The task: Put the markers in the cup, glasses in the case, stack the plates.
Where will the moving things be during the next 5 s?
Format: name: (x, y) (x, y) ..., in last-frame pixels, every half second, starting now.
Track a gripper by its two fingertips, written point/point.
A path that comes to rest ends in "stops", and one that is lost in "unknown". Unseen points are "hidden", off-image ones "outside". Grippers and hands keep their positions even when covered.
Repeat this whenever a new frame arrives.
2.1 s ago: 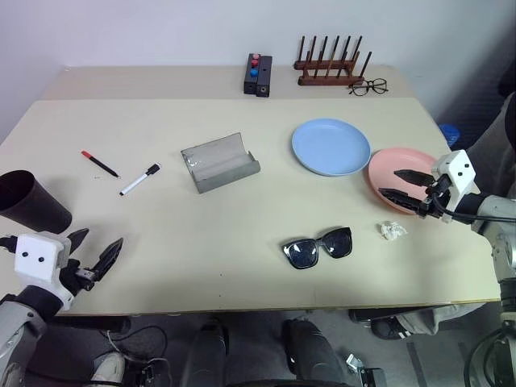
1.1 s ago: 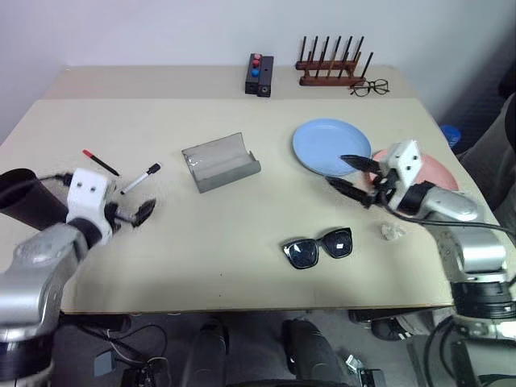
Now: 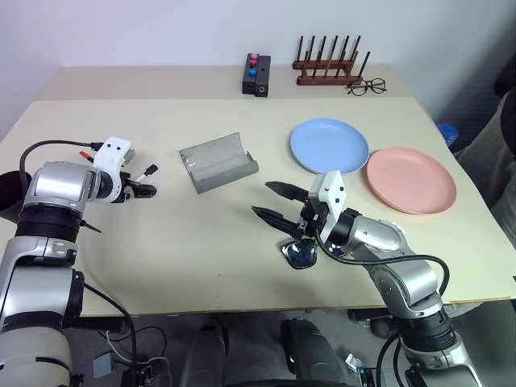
white marker with black cap: (140, 180) (116, 140) (47, 115) (4, 171) hidden hidden hidden hidden hidden hidden hidden
left gripper: (131, 176)/(156, 192) (114, 149)/(119, 151) (45, 125)/(49, 127) (0, 178)/(0, 180) (0, 188)/(0, 190) (0, 189)/(1, 191) (0, 182)/(3, 184) (21, 173)/(35, 174) (74, 164)/(111, 162) (85, 170)/(115, 163) (92, 170)/(112, 164)
right gripper: (264, 183)/(251, 207) (253, 186)/(241, 213) (234, 180)/(224, 210) (226, 164)/(214, 195) (225, 158)/(213, 189) (226, 163)/(213, 193) (225, 171)/(214, 201) (225, 171)/(213, 201) (224, 169)/(213, 199) (228, 175)/(216, 205) (230, 179)/(219, 209)

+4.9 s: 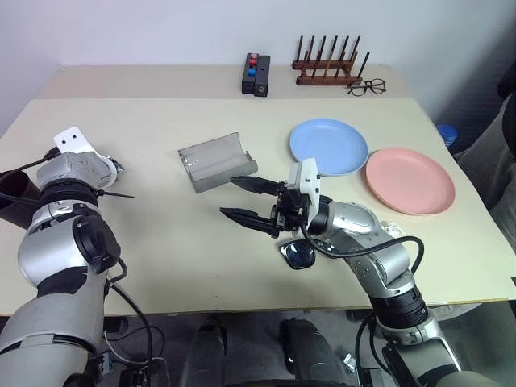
black marker with red cap: hidden hidden (85, 115) hidden hidden hidden hidden hidden (164, 179) (189, 172) (185, 173)
left gripper: (90, 171)/(115, 164) (98, 167)/(104, 164) (92, 131)/(98, 129) (57, 131)/(61, 130) (25, 160)/(27, 160) (0, 183)/(0, 185) (0, 180)/(2, 181) (0, 178)/(3, 177) (0, 171)/(3, 168) (0, 131)/(5, 123) (134, 166)/(178, 164)
right gripper: (230, 179)/(218, 209) (231, 179)/(219, 209) (231, 179)/(220, 209) (231, 176)/(219, 205) (229, 173)/(218, 203) (228, 171)/(217, 200) (227, 170)/(216, 199) (225, 169)/(215, 199) (224, 168)/(214, 198) (225, 168)/(214, 198) (228, 166)/(218, 196)

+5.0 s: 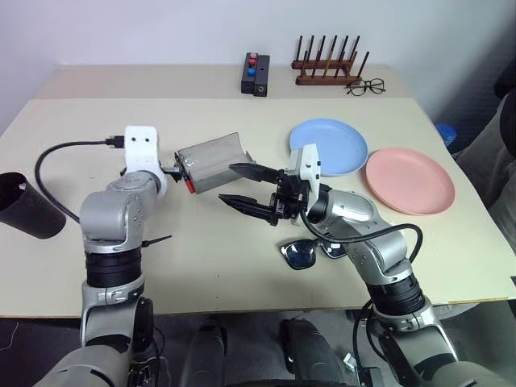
black marker with red cap: (185, 173) (187, 172) (184, 173) (181, 174) (178, 175) (173, 176) (167, 177) (139, 155) (33, 88) (6, 179) hidden
left gripper: (134, 166)/(178, 164) (139, 169)/(181, 170) (149, 169)/(180, 170) (159, 169)/(179, 169) (169, 168)/(179, 168) (166, 173)/(174, 173) (163, 177)/(169, 177) (139, 159)/(145, 158) (40, 104)/(46, 102) (0, 181)/(6, 180) (0, 181)/(6, 181)
right gripper: (228, 166)/(218, 196) (231, 167)/(220, 196) (232, 168)/(221, 196) (233, 169)/(221, 197) (233, 169)/(222, 198) (236, 174)/(225, 202) (239, 178)/(229, 206) (242, 184)/(233, 211) (238, 178)/(229, 205) (231, 180)/(221, 208) (230, 183)/(220, 210)

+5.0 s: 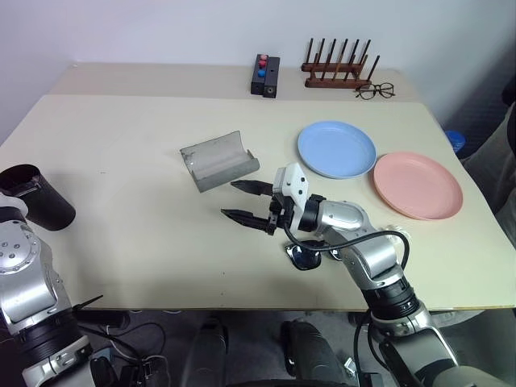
gray glasses case: (219, 161) (219, 161) (219, 161) (219, 161) (215, 162) (212, 162) (223, 169) (231, 204) (256, 198) stops
left gripper: (0, 181)/(6, 181) (0, 174)/(2, 173) (1, 167)/(7, 165) (0, 162)/(7, 160) (143, 121)/(182, 131) (204, 169)/(224, 191) (216, 185)/(224, 193) (218, 221)/(223, 231) (243, 213)/(248, 223) (235, 180)/(240, 202) (212, 210)/(223, 233)
right gripper: (230, 183)/(220, 210) (231, 182)/(221, 210) (231, 182)/(221, 210) (231, 182)/(221, 210) (239, 178)/(230, 206) (277, 188)/(269, 214) (289, 202)/(282, 230) (295, 206)/(289, 234) (306, 207)/(301, 235) (323, 211)/(322, 240) (318, 223)/(319, 245)

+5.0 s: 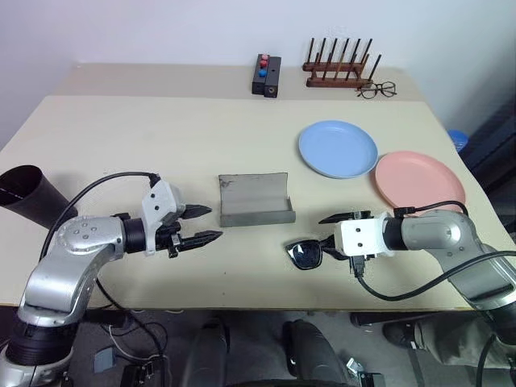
gray glasses case: (255, 200) (255, 200) (255, 200) (255, 200) (255, 200) (255, 201) (256, 206) (256, 205) (256, 205) (257, 210) (258, 220)
black sunglasses: (321, 249) (321, 248) (321, 246) (305, 220) (237, 188) (255, 199) (257, 202) (256, 206) (256, 207) (256, 207) (257, 218)
left gripper: (212, 210)/(223, 233) (215, 216)/(227, 239) (218, 215)/(231, 237) (189, 207)/(205, 224) (176, 218)/(193, 234) (174, 223)/(191, 237) (179, 218)/(196, 234) (180, 211)/(198, 224) (222, 141)/(225, 144) (243, 178)/(246, 182) (251, 197)/(254, 201)
right gripper: (318, 223)/(319, 245) (319, 230)/(320, 242) (322, 235)/(321, 240) (303, 210)/(303, 215) (237, 176)/(237, 181) (255, 192)/(255, 197) (256, 194)/(256, 199) (258, 187)/(255, 205) (272, 181)/(267, 211) (306, 200)/(299, 227) (322, 199)/(314, 224)

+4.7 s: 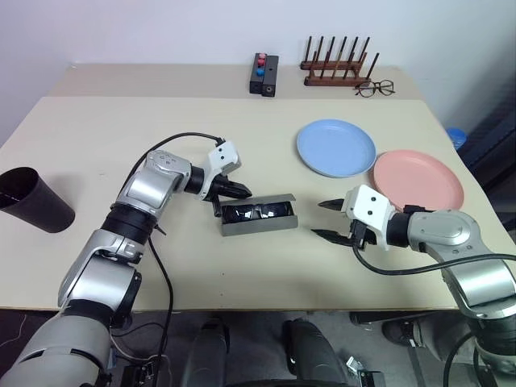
gray glasses case: (259, 215) (257, 222) (256, 225) (256, 223) (258, 228) (260, 234) stops
black sunglasses: (257, 212) (256, 222) (256, 227) (256, 227) (257, 228) hidden hidden hidden hidden hidden hidden
blue plate: (336, 149) (336, 149) (336, 149) (336, 149) (336, 149) (336, 149) (336, 149) (336, 149) (337, 146) (356, 149) (400, 169)
pink plate: (418, 185) (418, 185) (418, 185) (418, 185) (418, 185) (418, 185) (418, 185) (418, 185) (424, 188) (432, 192) (428, 190)
left gripper: (248, 190)/(252, 194) (252, 201)/(256, 205) (260, 210)/(263, 214) (235, 195)/(238, 199) (230, 201)/(234, 204) (244, 220)/(248, 224) (247, 212)/(250, 216) (235, 197)/(238, 200) (219, 197)/(222, 199) (225, 200)/(228, 203) (235, 198)/(238, 200)
right gripper: (318, 204)/(310, 230) (325, 196)/(317, 220) (329, 191)/(320, 214) (318, 195)/(309, 219) (309, 198)/(300, 223) (308, 199)/(300, 223) (310, 192)/(301, 216) (320, 179)/(313, 198) (333, 168)/(330, 180) (352, 173)/(349, 182) (395, 187)/(392, 197)

